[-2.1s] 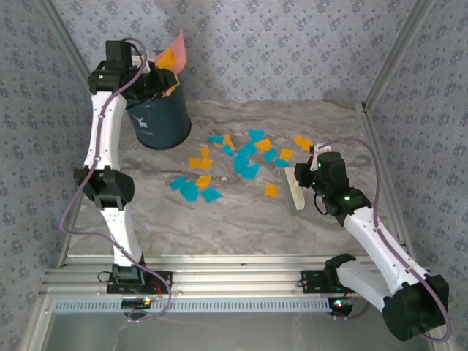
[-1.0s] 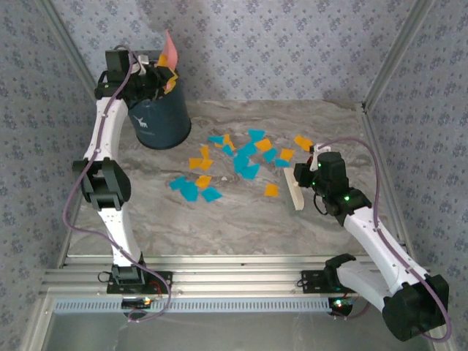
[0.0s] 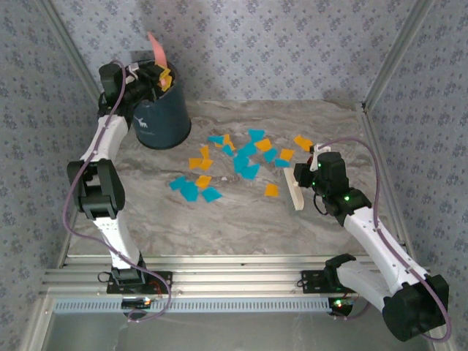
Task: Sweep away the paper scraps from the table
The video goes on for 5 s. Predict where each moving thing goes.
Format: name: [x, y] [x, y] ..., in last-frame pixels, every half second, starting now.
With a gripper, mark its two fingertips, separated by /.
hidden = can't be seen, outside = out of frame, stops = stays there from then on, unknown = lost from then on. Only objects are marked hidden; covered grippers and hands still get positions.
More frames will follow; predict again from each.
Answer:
pink dustpan: [159, 58] [156, 61] [157, 59] [155, 45] [165, 57] [186, 102] [200, 132] [211, 152] [221, 171] [225, 180] [223, 184]
cream hand brush: [296, 186] [296, 186] [296, 186] [290, 184] [279, 182] [279, 171] [287, 160] [302, 149] [317, 138] [315, 137] [301, 151]
long orange paper scrap: [305, 144] [305, 144] [305, 144] [305, 144] [305, 144] [305, 144] [305, 144] [305, 144] [305, 144] [304, 145] [296, 158]
robot's left gripper: [170, 77]/[169, 71] [169, 77]/[166, 71] [169, 75]/[166, 69] [166, 70]/[166, 64] [169, 84]/[173, 81] [182, 130]/[187, 130] [198, 164]/[204, 165] [206, 183]/[210, 186] [203, 193]/[207, 197] [201, 195]/[205, 199] [200, 198]/[204, 202]
robot's right gripper: [298, 166]/[304, 166] [298, 166]/[304, 166] [298, 166]/[304, 166] [296, 165]/[302, 166] [286, 161]/[291, 161] [283, 154]/[288, 155] [306, 131]/[310, 134] [330, 121]/[335, 123] [328, 111]/[334, 110] [302, 115]/[307, 112] [285, 136]/[289, 133]

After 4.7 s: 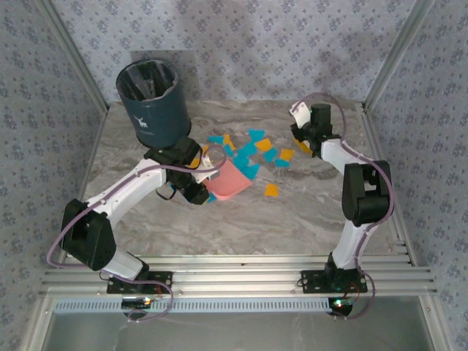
pink dustpan: [225, 181] [222, 186] [225, 197] [230, 208] [235, 209] [239, 207] [242, 204] stops
cream hand brush: [310, 140] [295, 159] [292, 176] [300, 182] [295, 185] [288, 187] [283, 188] [279, 189] [276, 190] [282, 187] [282, 181]
long orange paper scrap: [303, 146] [291, 167] [280, 184] [279, 185] [279, 185] [277, 186] [273, 188] [266, 191] [258, 192] [254, 193] [254, 193]
orange paper scrap: [287, 154] [280, 165] [273, 183] [272, 183] [271, 184] [270, 184] [266, 186] [260, 187] [254, 189] [251, 191] [251, 192]
orange paper scrap: [271, 190] [271, 190] [271, 196] [270, 197] [270, 197] [269, 197] [268, 198] [264, 200] [255, 201] [250, 202] [249, 202]
small blue paper scrap: [282, 162] [279, 174] [271, 192] [270, 194] [270, 194] [268, 194] [263, 195] [256, 197] [246, 197] [243, 194] [243, 194]
robot's left gripper: [201, 196]/[205, 200] [199, 200]/[203, 204] [201, 209]/[204, 213] [204, 218]/[207, 223] [211, 214]/[214, 219] [214, 213]/[217, 218] [218, 212]/[220, 216] [220, 210]/[223, 214] stops
robot's right gripper: [294, 124]/[299, 121] [277, 146]/[282, 142] [275, 160]/[280, 156] [295, 159]/[301, 157] [288, 163]/[295, 161] [279, 166]/[285, 164] [273, 169]/[278, 166] [268, 171]/[274, 168] [264, 174]/[269, 171] [272, 172]/[277, 169] [273, 162]/[279, 160]

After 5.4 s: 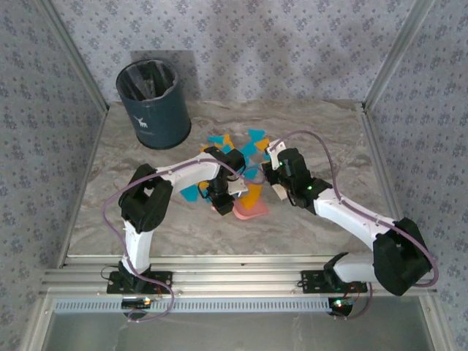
pink dustpan: [244, 201] [243, 200] [243, 200] [242, 199] [242, 193] [243, 175] [232, 149] [211, 115] [189, 86] [170, 71] [161, 66]
cream hand brush: [276, 180] [271, 185] [271, 192] [277, 191] [286, 187] stops
long orange paper scrap: [253, 194] [251, 194] [246, 199] [246, 199] [246, 191] [245, 171] [234, 145] [213, 110] [191, 80] [169, 67] [155, 64]
orange paper scrap: [250, 192] [248, 194] [243, 199] [242, 199] [241, 193] [241, 175] [230, 148] [209, 114] [187, 86] [167, 73] [153, 68]
orange paper scrap: [249, 202] [247, 201] [241, 204] [240, 204] [239, 198] [239, 181] [229, 155] [209, 121] [188, 92] [166, 78] [154, 72]
small blue paper scrap: [243, 194] [241, 193] [234, 195] [233, 195] [230, 190] [229, 176] [219, 153] [207, 136] hidden hidden hidden
robot's left gripper: [220, 209]/[223, 214] [219, 208]/[222, 213] [218, 209]/[222, 213] [218, 208]/[222, 213] [218, 202]/[222, 207] [221, 190]/[225, 194] [215, 172]/[220, 174] [202, 140]/[206, 142] [184, 110]/[189, 110] [173, 103]/[176, 100] [166, 93]/[168, 88]
robot's right gripper: [266, 163]/[271, 160] [258, 170]/[264, 167] [258, 176]/[263, 173] [264, 174]/[269, 171] [277, 170]/[283, 167] [283, 168]/[290, 166] stops

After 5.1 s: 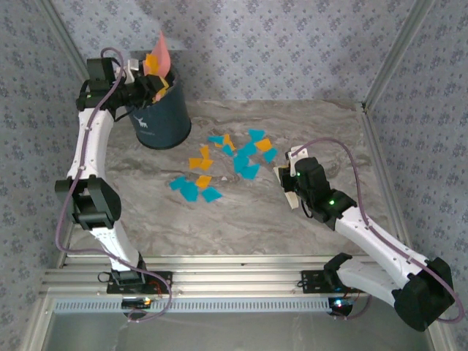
pink dustpan: [159, 64] [156, 64] [153, 67] [151, 61] [149, 56] [155, 61] [162, 58] [176, 95] [191, 132] [195, 146] [196, 148]
cream hand brush: [289, 186] [289, 186] [289, 186] [288, 187] [288, 187] [288, 187] [285, 186] [280, 180] [275, 164] [262, 137] [263, 142]
long orange paper scrap: [152, 63] [149, 65] [147, 72] hidden hidden hidden hidden hidden hidden hidden hidden
robot's left gripper: [165, 91]/[167, 86] [164, 87]/[165, 82] [163, 87]/[162, 81] [162, 80]/[160, 74] [162, 73]/[159, 67] [167, 80]/[164, 74] [171, 82]/[173, 78] [174, 126]/[179, 125] [183, 165]/[189, 166] [183, 173]/[189, 174] [184, 174]/[190, 175]
robot's right gripper: [283, 167]/[289, 166] [283, 168]/[289, 166] [283, 168]/[289, 166] [283, 169]/[289, 168] [283, 169]/[289, 168] [283, 169]/[289, 168] [281, 168]/[287, 167] [281, 160]/[287, 160] [284, 142]/[289, 144] [273, 116]/[277, 118] [271, 115]/[275, 118]

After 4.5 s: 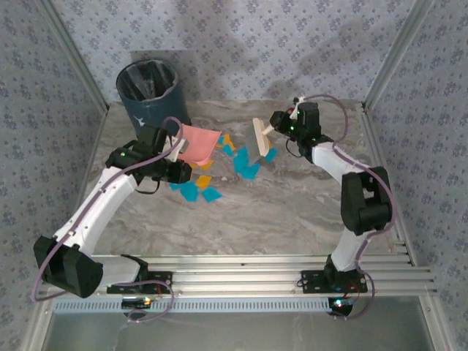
pink dustpan: [195, 146] [196, 148] [199, 151] [207, 156] [214, 167] [222, 182] [229, 198] [234, 204] [239, 209] [242, 211] [243, 209]
cream hand brush: [262, 137] [263, 142] [266, 149] [279, 160] [284, 164] [294, 167] [298, 181] [294, 186] [289, 191] [285, 195] [280, 199]
blue paper scrap: hidden hidden [260, 139] [273, 148] [276, 153] stops
orange paper scrap: [263, 145] [264, 146] [268, 148] [280, 157] [283, 161] stops
blue paper scrap: [270, 154] [271, 155] [274, 157] [285, 167] [289, 170] hidden [289, 171] hidden hidden hidden hidden
blue paper scrap: [247, 150] [247, 153] [250, 158] [263, 170] [269, 179] [271, 180] [272, 181] [272, 181] [272, 181] [270, 182] [263, 185]
blue paper scrap: [241, 164] [240, 167] [242, 171] [254, 184] [261, 193] [262, 194] [262, 194] [261, 194] [261, 194] [259, 194] [255, 193]
blue paper scrap: [250, 172] [250, 173] [253, 177] [265, 190] [271, 199] [271, 199] [271, 199] [271, 199] [271, 199] [267, 201] [256, 206]
robot's left gripper: [183, 173]/[189, 174] [184, 174]/[190, 175] [186, 176]/[192, 178] [191, 181]/[197, 183] [195, 188]/[201, 190] [202, 200]/[207, 203] [206, 210]/[210, 215] [208, 218]/[212, 223] [214, 222]/[218, 227] [220, 221]/[223, 225] [220, 219]/[224, 223]
robot's right gripper: [273, 116]/[277, 118] [271, 114]/[275, 117] [281, 131]/[285, 134] [291, 141]/[296, 144] [289, 144]/[294, 146] [297, 145]/[303, 146] [292, 163]/[299, 162] [289, 171]/[295, 169] [284, 173]/[290, 171] [274, 178]/[280, 175] [267, 185]/[272, 182]

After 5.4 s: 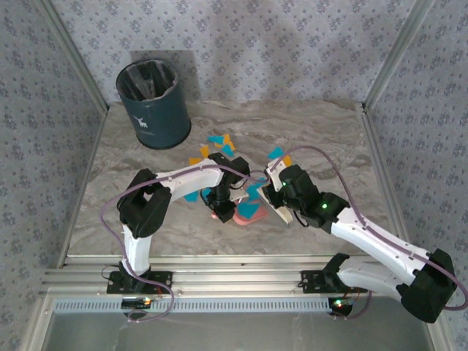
pink dustpan: [244, 207] [242, 207] [242, 206] [243, 205] [244, 204] [244, 203] [245, 202] [249, 199] [253, 196] [256, 194] [256, 194]
cream hand brush: [276, 203] [291, 191] [287, 179] [280, 182] [274, 187] [274, 187] [288, 182] [298, 176] [305, 171] [306, 168] [298, 170]
blue paper scrap: [258, 186] [268, 190] [268, 189] [263, 190] [255, 193] [253, 194] [254, 193] [257, 191] [261, 188] stops
blue paper scrap: [248, 210] [246, 208] [246, 207] [245, 207] [244, 208] [244, 208] [245, 207] [249, 204] [253, 201] stops
robot's left gripper: [219, 216]/[223, 221] [218, 217]/[222, 221] [217, 216]/[221, 220] [218, 216]/[223, 220] [219, 215]/[223, 219] [221, 214]/[225, 218] [222, 213]/[226, 217] [224, 212]/[228, 216] [231, 206]/[235, 210] stops
robot's right gripper: [266, 186]/[271, 183] [282, 173]/[288, 171] [279, 162]/[285, 160] [268, 166]/[274, 163] [263, 170]/[269, 167] [265, 170]/[270, 167] [283, 162]/[289, 160] [308, 156]/[315, 156] [312, 150]/[318, 150] [297, 151]/[302, 149] [284, 157]/[290, 154]

